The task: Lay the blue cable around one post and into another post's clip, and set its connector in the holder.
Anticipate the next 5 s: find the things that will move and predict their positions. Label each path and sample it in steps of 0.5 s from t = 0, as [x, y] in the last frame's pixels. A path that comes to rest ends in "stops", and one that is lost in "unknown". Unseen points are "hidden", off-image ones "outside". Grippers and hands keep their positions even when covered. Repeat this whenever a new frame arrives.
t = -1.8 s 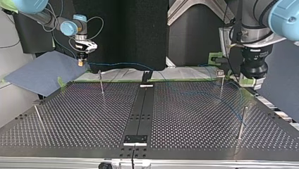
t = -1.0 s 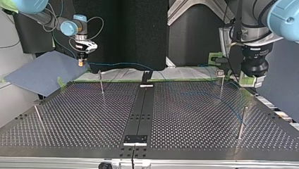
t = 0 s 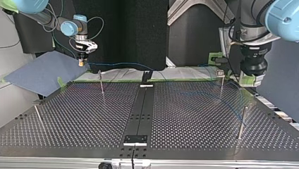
robot's left gripper: [252, 79] [254, 78] [254, 77] [248, 77] [216, 72] [199, 65] [182, 53] [169, 41] [159, 44] [156, 50] [152, 56]

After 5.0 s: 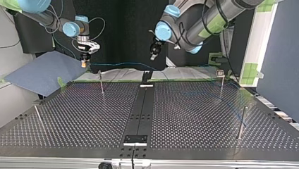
robot's left gripper: [152, 56] [146, 63] [148, 63] [148, 68] [149, 67] [150, 64] [149, 64] [146, 67] stops

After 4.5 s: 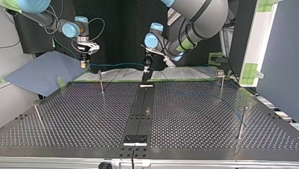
blue cable: [189, 93] [189, 93] [189, 93] [189, 93] [188, 92] [186, 91] [183, 90] [180, 90] [178, 90] stops
robot's left gripper: [146, 69] [145, 69] [145, 70] [142, 69] [139, 67] [135, 65] [131, 62] [124, 64] [121, 64] stops
robot's right gripper: [86, 65] [85, 65] [85, 65] [85, 65] [84, 64] [82, 63] [77, 63] [69, 62] [64, 63] stops

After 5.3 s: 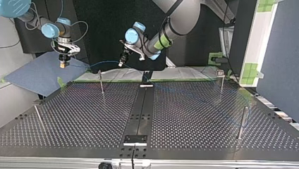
robot's left gripper: [120, 65] [122, 68] [123, 68] [124, 71] [126, 74] [123, 70] [121, 67] [119, 67] [116, 69] [117, 71] [119, 73]

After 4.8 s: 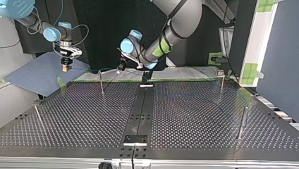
robot's left gripper: [118, 73] [120, 73] [122, 75] [123, 77] [124, 77] [125, 78] [123, 81] [124, 83] [126, 84] [127, 85] [129, 87]
robot's right gripper: [67, 69] [67, 69] [68, 69] [67, 70] [67, 71] [67, 72] [66, 74] [64, 77] [63, 80] [62, 83] [61, 85]

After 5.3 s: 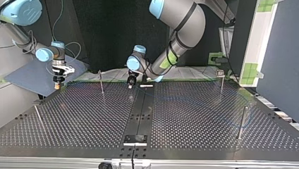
robot's left gripper: [130, 88] [129, 85] [128, 79] [123, 78] [118, 63] [113, 52] [107, 57] [108, 60] [114, 60] [118, 61] [119, 61]
robot's right gripper: [59, 86] [60, 86] [64, 85] [67, 85] [68, 85] [69, 85] [70, 85] stops

